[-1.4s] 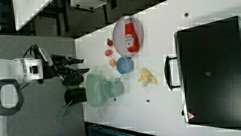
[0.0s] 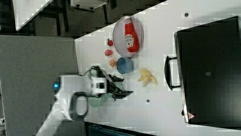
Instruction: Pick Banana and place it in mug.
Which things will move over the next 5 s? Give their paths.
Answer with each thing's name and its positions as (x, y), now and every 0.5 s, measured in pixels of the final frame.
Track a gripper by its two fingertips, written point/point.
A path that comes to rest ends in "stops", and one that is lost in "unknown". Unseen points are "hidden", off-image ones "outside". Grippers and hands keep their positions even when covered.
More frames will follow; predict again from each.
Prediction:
yellow peeled toy banana: (147, 77) (147, 77) (147, 77) (147, 77) (143, 81) (135, 84) (110, 86) (85, 87) (87, 90) (90, 92) (106, 89)
black robot gripper: (124, 80)/(133, 92) (131, 78)/(139, 88) (137, 76)/(145, 84) (144, 74)/(151, 80) (140, 77)/(146, 84) (132, 81)/(136, 87) (107, 83)/(111, 90) (81, 86)/(85, 93) (84, 88)/(87, 95) (87, 90)/(90, 96) (104, 85)/(107, 93)

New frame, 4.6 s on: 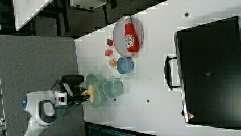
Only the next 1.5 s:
yellow peeled toy banana: (90, 93) (108, 88) (111, 89) (113, 90)
black robot gripper: (88, 90)/(90, 97) (105, 84)/(108, 93) (91, 82)/(97, 94) (78, 80)/(85, 95)

